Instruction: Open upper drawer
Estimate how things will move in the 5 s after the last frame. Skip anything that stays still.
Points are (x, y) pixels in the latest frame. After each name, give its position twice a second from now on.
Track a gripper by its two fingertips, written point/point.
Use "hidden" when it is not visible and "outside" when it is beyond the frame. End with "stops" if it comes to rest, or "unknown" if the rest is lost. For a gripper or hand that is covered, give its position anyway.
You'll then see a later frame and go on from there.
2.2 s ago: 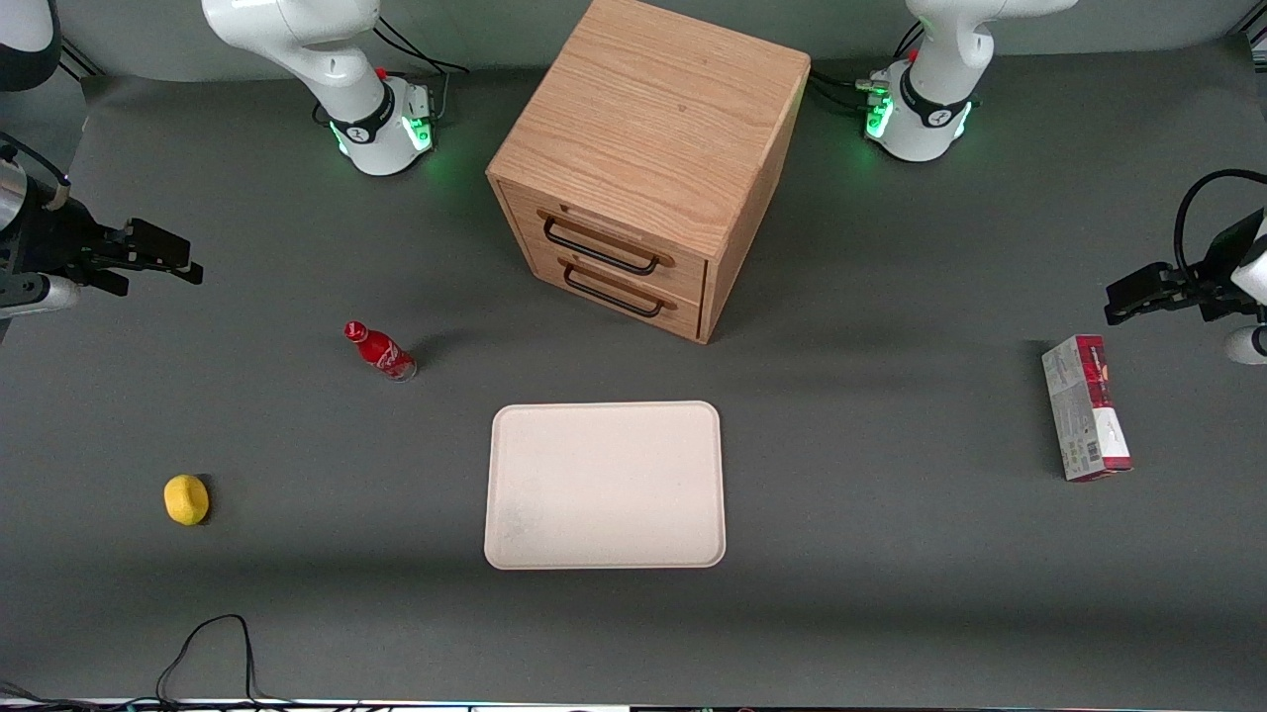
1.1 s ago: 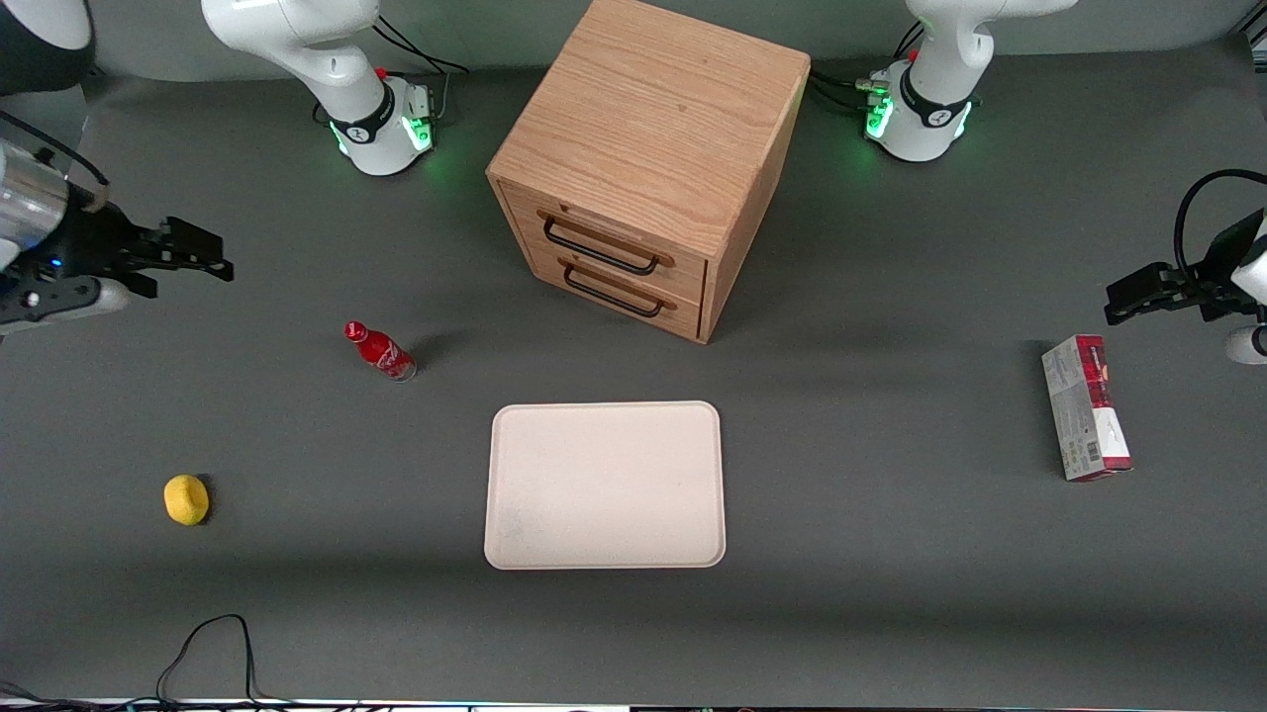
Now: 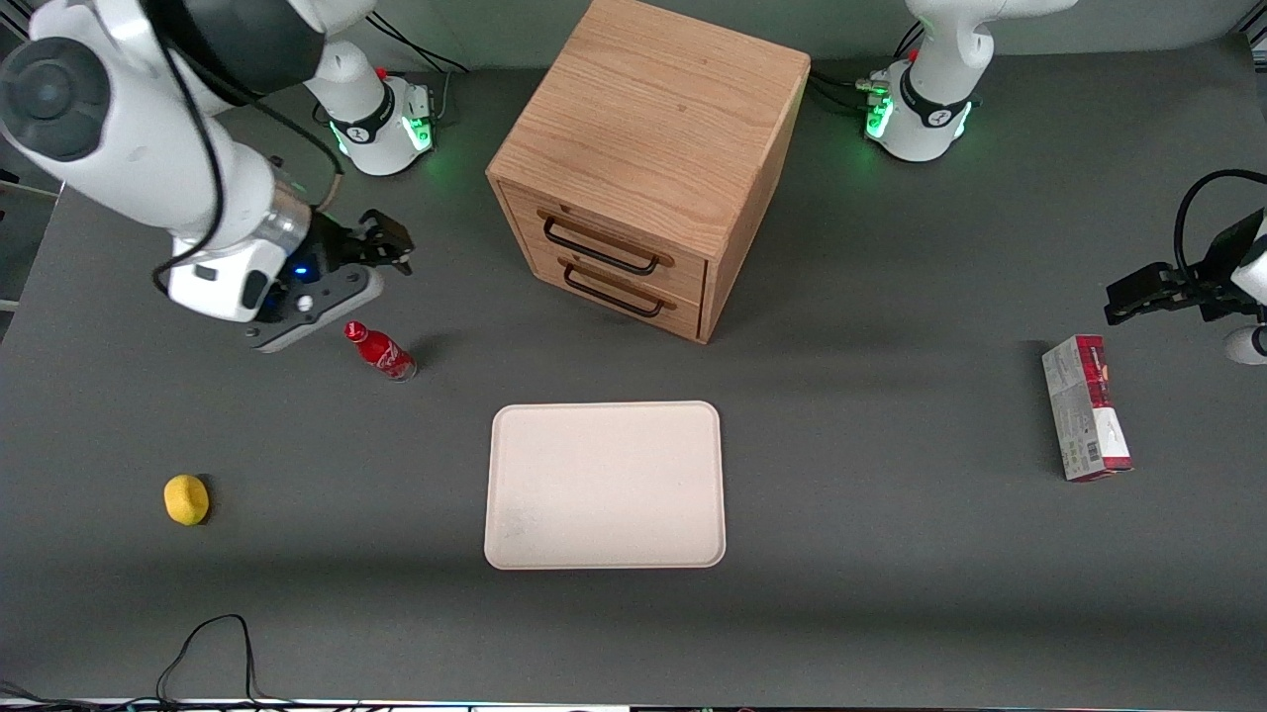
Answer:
gripper: (338, 307)/(405, 270) (430, 289)/(489, 246) (478, 291)/(531, 246) (508, 296)/(550, 243) (531, 290)/(567, 236) (542, 287)/(578, 233) (552, 296)/(587, 243) (560, 299)/(595, 246) (564, 302)/(598, 250) stops

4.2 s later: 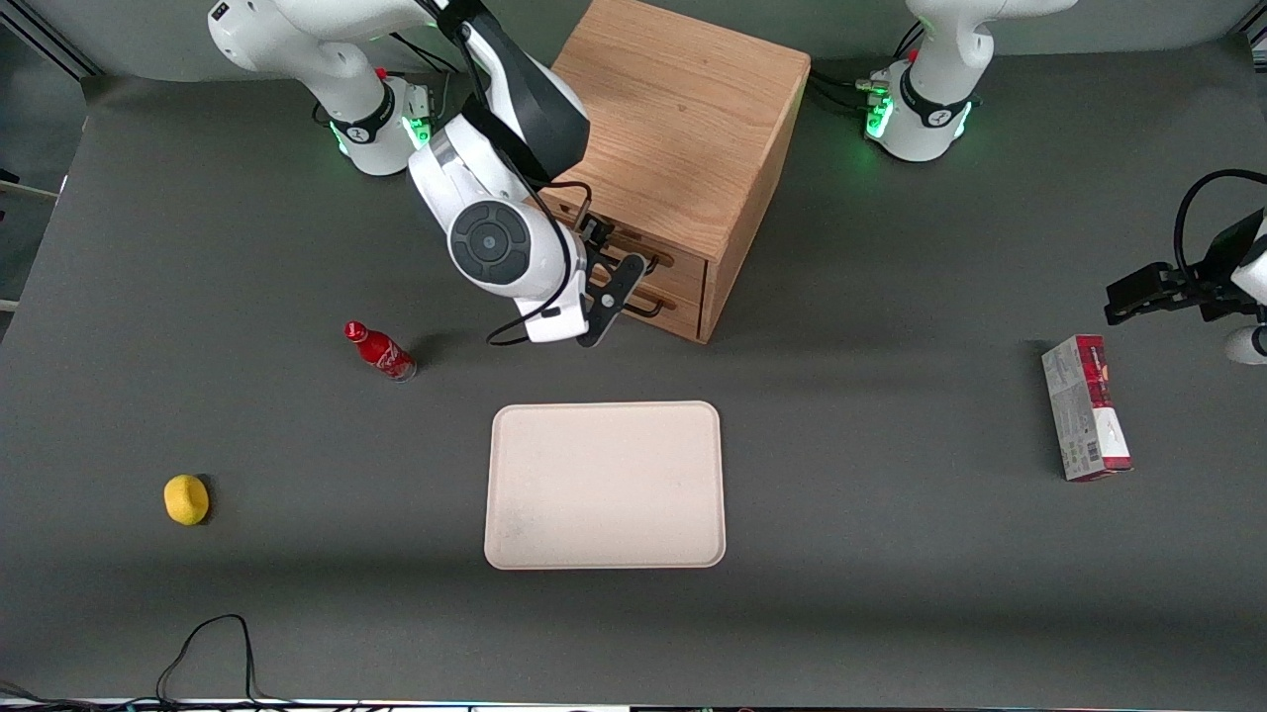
wooden upper drawer with black handle: (639, 164) (638, 167) (636, 170) (632, 179) (627, 191) (623, 198) (616, 212) (608, 227) (603, 236) (598, 247) (592, 259)
gripper: (568, 299)/(602, 247) (571, 303)/(604, 251) (570, 306)/(601, 254) (555, 325)/(585, 271) (554, 333)/(584, 281) (549, 339)/(580, 287) (541, 354)/(572, 302) (530, 375)/(563, 322) (524, 380)/(557, 328) (502, 400)/(537, 349) (502, 408)/(538, 357)

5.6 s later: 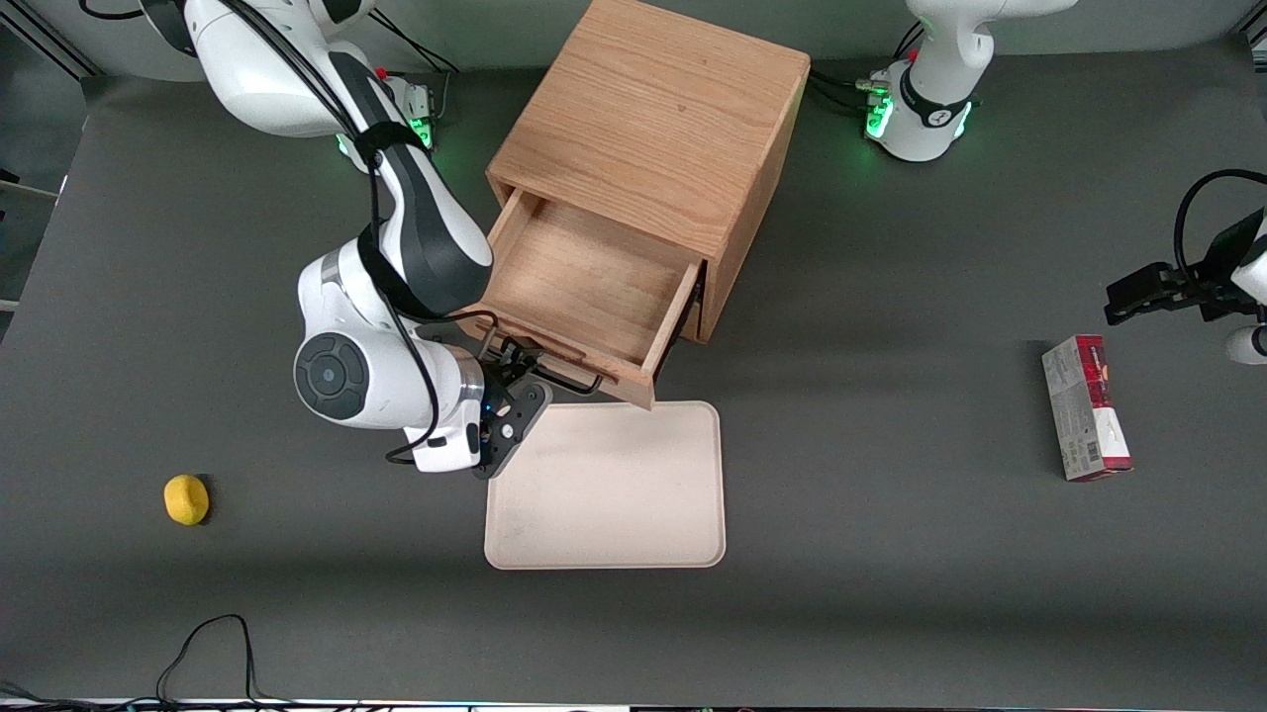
wooden upper drawer with black handle: (588, 267) (581, 281) (574, 294) (569, 306) (564, 315) stops
gripper: (503, 421)/(539, 369) (497, 430)/(533, 378) (483, 442)/(521, 392) (476, 450)/(514, 400) (460, 463)/(499, 415) (458, 464)/(497, 416) (465, 448)/(502, 398) (440, 432)/(477, 378) (325, 397)/(373, 339) (236, 329)/(297, 284) (206, 274)/(276, 250)

